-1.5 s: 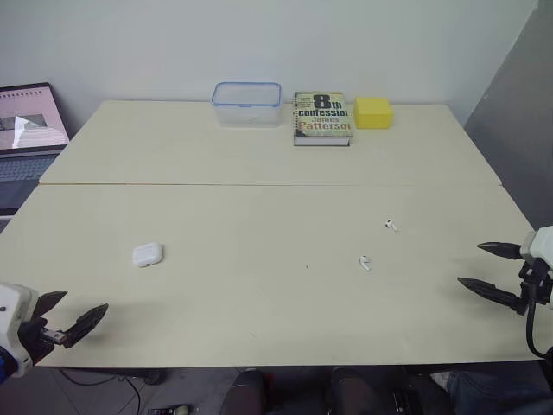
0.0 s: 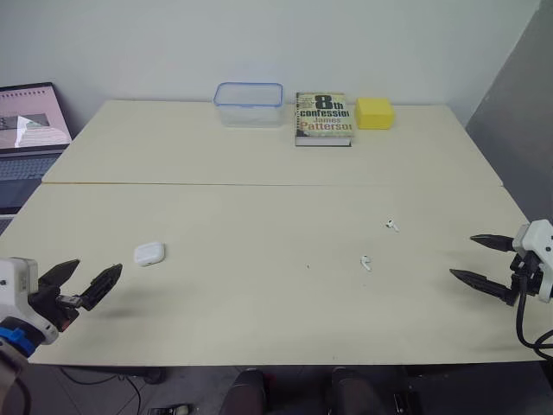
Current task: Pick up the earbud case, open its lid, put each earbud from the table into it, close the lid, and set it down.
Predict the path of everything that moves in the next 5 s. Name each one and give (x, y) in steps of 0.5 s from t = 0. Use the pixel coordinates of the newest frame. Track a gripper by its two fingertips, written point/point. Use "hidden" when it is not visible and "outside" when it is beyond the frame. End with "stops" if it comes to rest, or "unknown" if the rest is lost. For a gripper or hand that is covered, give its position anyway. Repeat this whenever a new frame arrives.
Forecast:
white earbud case: (149, 253) (152, 252) (155, 250) (182, 251) (226, 255) (269, 259) (304, 252) (319, 250) (324, 254) (332, 260) (340, 266)
white earbud: (392, 226) (395, 226) (397, 227) (400, 228) (402, 228) (404, 229) hidden hidden hidden hidden hidden
left gripper: (80, 260)/(122, 265) (103, 260)/(142, 260) (126, 260)/(163, 254) (164, 257)/(197, 256) (213, 252)/(240, 261) (262, 248)/(283, 266) (303, 236)/(310, 269) (320, 231)/(322, 271) (320, 235)/(327, 274) (321, 241)/(330, 281) (322, 248)/(333, 289)
right gripper: (470, 238)/(449, 270) (427, 227)/(415, 266) (384, 216)/(381, 263) (364, 214)/(364, 261) (361, 217)/(358, 260) (358, 220)/(352, 259) (337, 242)/(326, 267) (324, 251)/(313, 267) (327, 253)/(321, 267) (336, 256)/(333, 272) (345, 259)/(344, 278)

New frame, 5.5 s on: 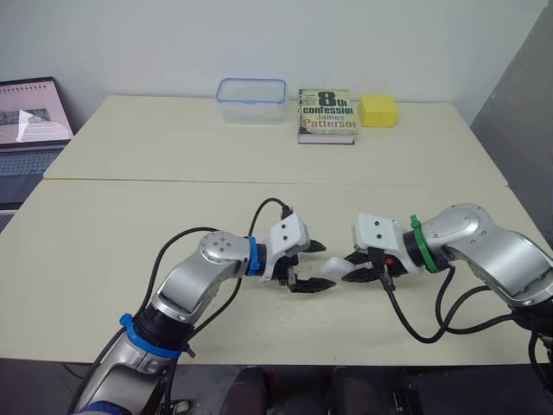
white earbud case: (337, 268) (338, 268) (341, 270) (330, 265) (317, 255) (310, 243) (303, 230) (292, 220) (287, 217) (281, 213) (281, 215)
left gripper: (327, 248)/(336, 284) (329, 261)/(335, 278) (331, 262)/(337, 279) (321, 260)/(327, 276) (311, 253)/(317, 267) (304, 243)/(311, 256) (297, 234)/(305, 245) (287, 225)/(296, 234) (282, 222)/(292, 230) (277, 219)/(287, 226) (276, 220)/(287, 227)
right gripper: (341, 259)/(341, 278) (342, 259)/(341, 278) (340, 259)/(341, 283) (353, 239)/(357, 274) (364, 223)/(367, 263) (365, 217)/(364, 257) (367, 212)/(361, 251) (392, 220)/(378, 256) (400, 233)/(381, 266) (409, 246)/(384, 276) (395, 252)/(376, 272)

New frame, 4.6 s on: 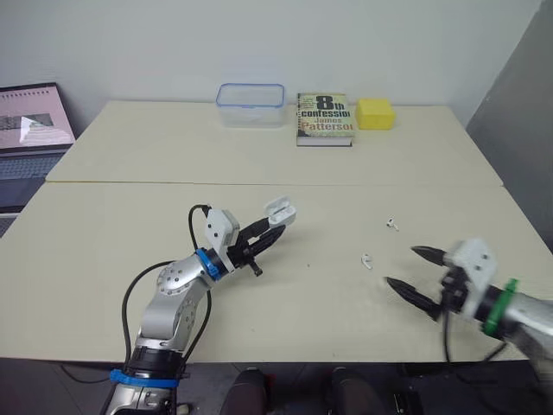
white earbud case: (280, 213) (281, 216) (282, 219) (282, 224) (281, 229) (281, 233) (281, 237) (281, 240) (286, 231) (291, 222) (291, 215)
white earbud: (366, 261) hidden hidden hidden hidden (426, 316) (424, 316) (423, 315) (356, 257) (299, 211) (282, 210)
left gripper: (276, 218)/(286, 225) (276, 221)/(287, 228) (277, 224)/(288, 231) (277, 229)/(287, 236) (276, 234)/(286, 241) (276, 239)/(285, 246) (276, 242)/(285, 250) (276, 246)/(285, 253) (281, 236)/(291, 244) (286, 228)/(296, 236) (284, 221)/(294, 230)
right gripper: (410, 248)/(385, 278) (391, 252)/(374, 271) (371, 257)/(363, 265) (382, 266)/(379, 280) (401, 277)/(403, 300) (419, 287)/(426, 321) (420, 299)/(423, 321) (420, 311)/(421, 321) (356, 252)/(353, 262) (300, 204)/(293, 215) (283, 204)/(275, 213)

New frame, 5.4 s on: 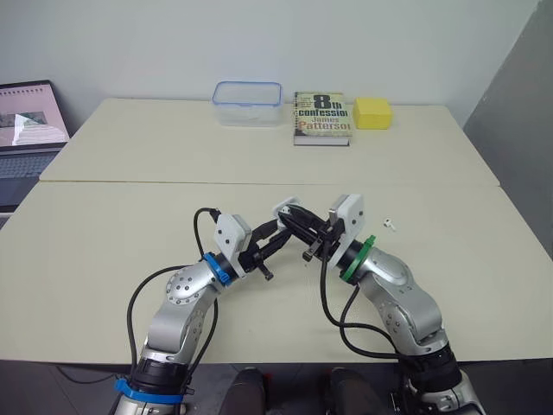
white earbud case: (288, 213) (288, 213) (288, 213) (285, 210) (282, 211) (286, 212) (287, 214) (285, 216) (286, 220) (286, 223) (288, 227)
white earbud: (284, 212) (282, 214) (283, 217) (282, 215) (279, 216) (282, 218) (283, 219) (282, 221) (283, 225) (283, 229) (285, 232)
white earbud: (390, 225) (390, 225) (390, 225) (392, 226) (388, 223) (391, 225) (387, 222) (394, 232) (410, 260) (426, 288) (433, 300)
left gripper: (283, 220)/(293, 228) (283, 220)/(293, 228) (282, 219)/(293, 227) (280, 215)/(291, 222) (277, 216)/(288, 223) (280, 218)/(291, 225) (281, 219)/(292, 226) (280, 221)/(290, 229) (281, 225)/(291, 233) (281, 229)/(291, 236) (283, 232)/(293, 240)
right gripper: (286, 205)/(278, 214) (283, 207)/(274, 215) (301, 200)/(272, 228) (408, 223)/(378, 254) (481, 253)/(448, 280) (439, 223)/(412, 247) (394, 211)/(376, 227) (391, 224)/(381, 236) (401, 251)/(397, 267) (412, 278)/(413, 299) (421, 288)/(423, 311)

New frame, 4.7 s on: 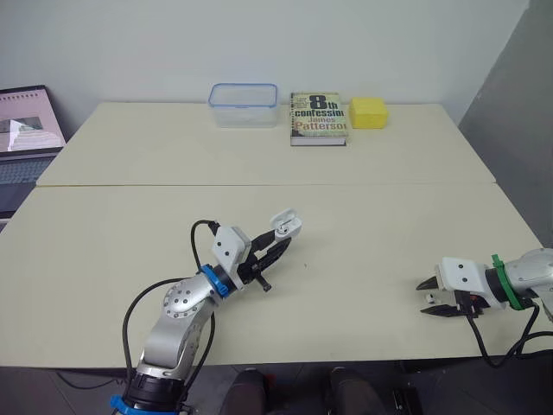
white earbud case: (286, 225) (289, 229) (290, 232) (289, 232) (291, 227) (294, 220) (296, 217) (293, 216) (296, 218) (306, 231) (320, 251)
white earbud: (283, 230) (286, 234) (287, 237) (286, 237) (288, 232) (291, 224) (292, 222) (290, 221) (292, 223) hidden hidden
white earbud: (433, 299) (432, 301) (431, 301) (424, 294) (376, 255) (311, 208) (302, 208) (300, 213) (303, 216) hidden hidden
left gripper: (282, 230)/(291, 238) (284, 234)/(294, 242) (284, 237)/(295, 245) (284, 237)/(294, 245) (286, 232)/(296, 239) (289, 225)/(300, 233) (290, 222)/(302, 230) (288, 222)/(299, 229) (290, 223)/(300, 231) (300, 233)/(309, 244) (313, 249)/(321, 263)
right gripper: (416, 289)/(420, 311) (424, 288)/(425, 311) (429, 290)/(428, 309) (422, 289)/(421, 300) (375, 249)/(371, 261) (312, 201)/(305, 212) (304, 201)/(296, 211) (305, 203)/(294, 220) (325, 205)/(310, 231) (339, 220)/(326, 244) (341, 241)/(334, 256)

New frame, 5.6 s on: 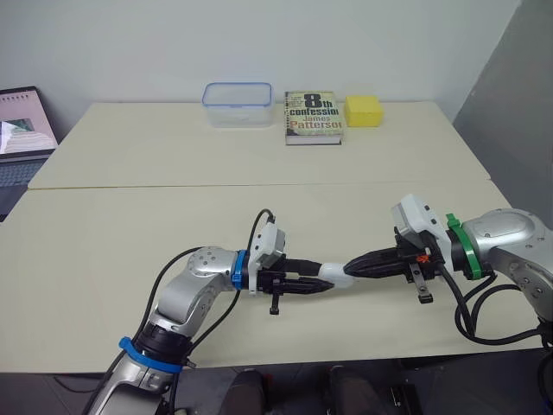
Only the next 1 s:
white earbud case: (336, 275) (321, 267) (304, 264)
left gripper: (329, 267)/(334, 285) (314, 265)/(320, 275) (279, 265)/(293, 289)
right gripper: (345, 266)/(344, 271) (347, 256)/(347, 260) (357, 252)/(357, 258)

